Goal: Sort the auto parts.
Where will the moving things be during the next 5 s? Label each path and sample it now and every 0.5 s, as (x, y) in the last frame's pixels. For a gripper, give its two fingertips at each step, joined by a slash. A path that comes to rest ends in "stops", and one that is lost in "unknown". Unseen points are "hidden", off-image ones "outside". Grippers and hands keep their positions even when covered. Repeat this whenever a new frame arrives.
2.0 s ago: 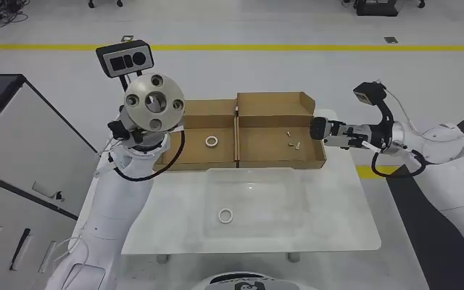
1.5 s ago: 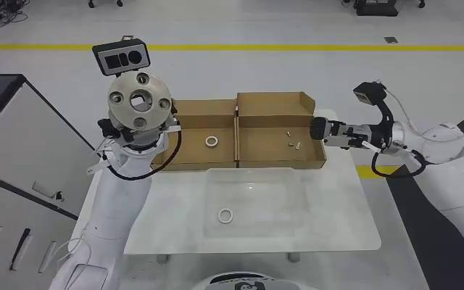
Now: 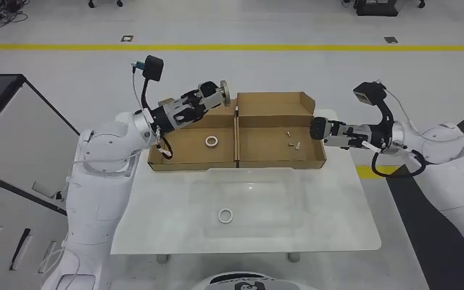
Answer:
metal flange with holes: (223, 94) (212, 101) (200, 111) (199, 118) (199, 130) (199, 139) (199, 143) (199, 144) (201, 146) (201, 146) hidden
robot's left gripper: (221, 92)/(223, 94) (210, 102)/(213, 103) (196, 110)/(198, 112) (196, 113)/(199, 114) (196, 129)/(198, 131) (197, 136)/(200, 137) (197, 140)/(200, 141) (194, 140)/(203, 144) (190, 124)/(221, 135) (201, 113)/(228, 132) (206, 138)/(227, 173)

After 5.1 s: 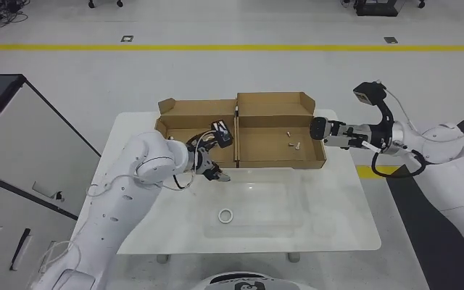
white ring: (225, 215) (225, 215) (225, 215) (225, 215) (225, 215) (225, 215) (225, 215) (225, 215) (226, 215) (230, 213) (236, 209)
robot's left gripper: (210, 144)/(229, 181) (218, 158)/(230, 199) (229, 174)/(237, 219) (229, 181)/(231, 225) (228, 195)/(228, 221) (227, 198)/(228, 218) (227, 199)/(228, 217) (226, 200)/(227, 218) (226, 202)/(227, 218) (229, 210)/(229, 210) (237, 201)/(237, 202)

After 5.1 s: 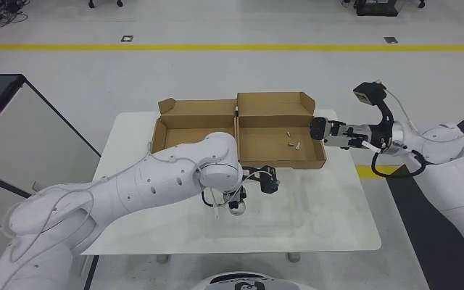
white ring: (237, 207) (257, 194) (254, 172) (242, 152) (223, 146) (198, 133) (224, 140) (193, 126) (183, 122) (140, 113) (181, 119)
robot's left gripper: (237, 201)/(237, 201) (257, 189)/(257, 189) (254, 167)/(254, 168) (250, 149)/(250, 149) (243, 140)/(243, 140) (209, 128)/(208, 128) (243, 135)/(243, 136) (214, 120)/(213, 120) (205, 117)/(204, 117) (162, 109)/(161, 109) (204, 115)/(203, 115)

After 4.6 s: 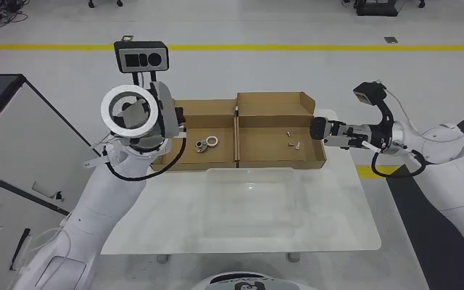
white ring: (130, 111) (180, 119) (168, 116) (149, 108) (199, 102) (229, 106) (222, 110) (208, 111) (194, 108) hidden hidden
robot's left gripper: (159, 107)/(157, 107) (215, 116)/(214, 116) (183, 109)/(182, 109) (172, 106)/(171, 106) (227, 94)/(226, 94) (236, 105)/(236, 105) (227, 110)/(227, 110) (206, 110)/(206, 110) (174, 110)/(174, 111) (172, 119)/(173, 120) (176, 142)/(176, 142)

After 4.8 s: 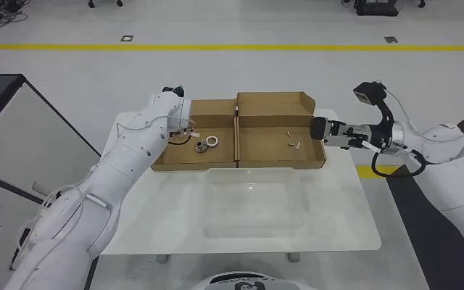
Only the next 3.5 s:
robot's left gripper: (173, 131)/(174, 131) (178, 144)/(178, 144) (177, 146)/(177, 146) (171, 148)/(188, 147) (170, 135)/(206, 132) (189, 121)/(221, 120) (193, 119)/(217, 122) (181, 134)/(202, 149)

